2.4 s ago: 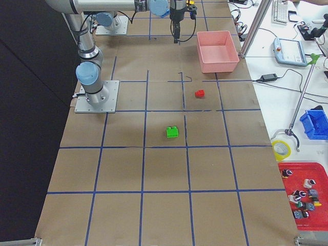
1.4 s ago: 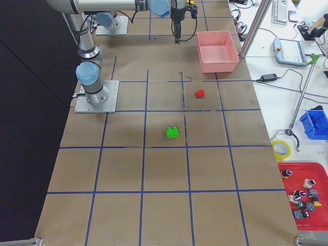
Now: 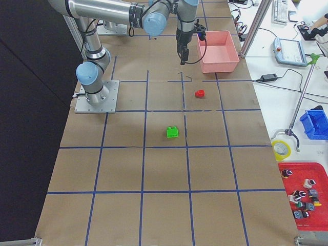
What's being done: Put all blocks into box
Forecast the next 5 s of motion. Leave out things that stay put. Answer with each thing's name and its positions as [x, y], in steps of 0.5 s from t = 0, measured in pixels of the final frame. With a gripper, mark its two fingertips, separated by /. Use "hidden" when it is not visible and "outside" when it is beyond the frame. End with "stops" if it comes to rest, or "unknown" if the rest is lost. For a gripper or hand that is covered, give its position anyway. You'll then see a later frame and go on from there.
green block: [172, 132] [172, 132] [172, 132] [172, 132] [172, 132] [172, 132] [172, 132] [172, 132] [172, 132] [172, 133] [176, 127]
robot's left gripper: outside outside [164, 1]/[170, 5] [164, 7]/[171, 11] [164, 10]/[170, 14] [163, 13]/[169, 16] [164, 14]/[168, 17] [168, 9]/[172, 12] outside outside [210, 9]/[211, 13]
robot's right gripper: [181, 58]/[184, 69] [186, 83]/[188, 96] [187, 101]/[189, 115] [187, 112]/[188, 125] [187, 119]/[187, 133] [181, 122]/[183, 135] [176, 126]/[178, 139] [174, 129]/[175, 141] [173, 128]/[174, 141] [172, 128]/[173, 140] [169, 130]/[170, 138]

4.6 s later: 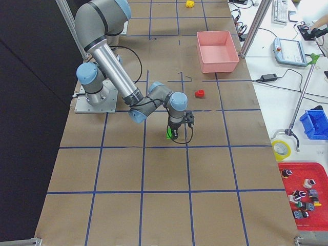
green block: [172, 133] [178, 125] [184, 117] [191, 106] [199, 86] [207, 66] [211, 57] [213, 57] [215, 58] stops
blue block: hidden hidden hidden [210, 38] [209, 42] [208, 45] stops
robot's left gripper: outside [212, 15]/[213, 20] [215, 31]/[215, 36] [214, 38]/[215, 43] [216, 31]/[218, 38] [215, 4]/[218, 11] outside outside outside outside/[187, 1] [192, 0]/[188, 5]
robot's right gripper: [172, 129]/[173, 140] [169, 129]/[170, 138] [178, 122]/[180, 131] [191, 104]/[193, 112] [197, 87]/[200, 95] [206, 65]/[208, 73] [217, 45]/[219, 52] [217, 36]/[219, 43] [214, 33]/[218, 43] [220, 36]/[224, 45] [219, 42]/[224, 51]

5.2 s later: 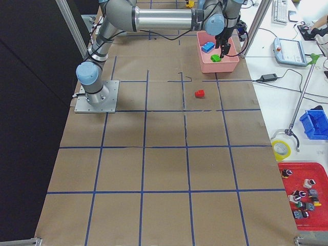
red block: [199, 94] [199, 94] [199, 94] [199, 94] [199, 94] [200, 93] [201, 87] [203, 81] [205, 75] [208, 61] [212, 46]
yellow block: [190, 4] [190, 4] [190, 4] hidden hidden hidden hidden hidden hidden hidden [221, 46]
robot's left gripper: [192, 1]/[188, 6] [191, 4]/[188, 9] [191, 5]/[189, 8] outside outside outside/[212, 2] [210, 20]/[214, 24] [212, 36]/[216, 40] [217, 32]/[221, 38] [214, 17]/[219, 24] [200, 1]/[203, 8]
robot's right gripper: [218, 48]/[222, 56] [213, 67]/[217, 76] [208, 81]/[212, 90] [203, 86]/[206, 96] [200, 88]/[203, 98] [199, 90]/[201, 98] [200, 91]/[202, 95] [203, 85]/[205, 89] [206, 75]/[207, 79] [208, 62]/[209, 67] [212, 47]/[213, 51]

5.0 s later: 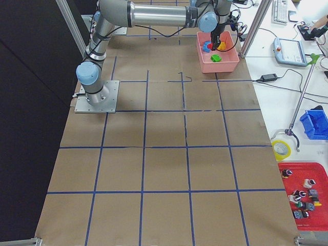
red block: [212, 46] [216, 37] [217, 38] [218, 39] hidden hidden hidden hidden hidden hidden hidden
robot's left gripper: [201, 1]/[204, 8] outside outside stops
robot's right gripper: [212, 48]/[213, 52] [217, 38]/[217, 41] [218, 38]/[219, 43] [218, 35]/[220, 44] [218, 34]/[220, 43] [219, 32]/[221, 41] [215, 18]/[217, 28] [201, 7]/[202, 16] [186, 14]/[186, 22] [176, 24]/[175, 33] [173, 24]/[172, 33]

